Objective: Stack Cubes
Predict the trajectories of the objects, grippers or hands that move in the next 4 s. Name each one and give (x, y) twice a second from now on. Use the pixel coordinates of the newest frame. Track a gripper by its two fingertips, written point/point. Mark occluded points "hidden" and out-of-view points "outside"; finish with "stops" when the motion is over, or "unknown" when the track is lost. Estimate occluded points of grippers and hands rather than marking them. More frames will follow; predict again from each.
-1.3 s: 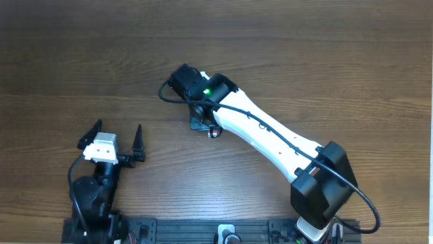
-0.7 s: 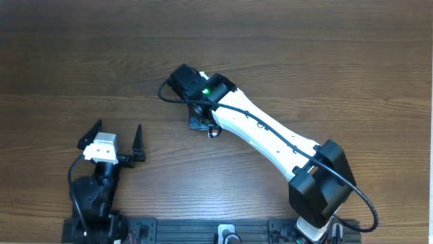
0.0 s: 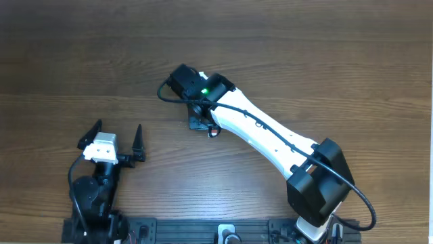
robot's right gripper: (210, 120)/(215, 120) (196, 120)/(229, 118) (235, 78)/(275, 77) (298, 111)/(336, 116) (301, 128)/(336, 131) (295, 129)/(330, 129) (289, 126)/(325, 123) stops

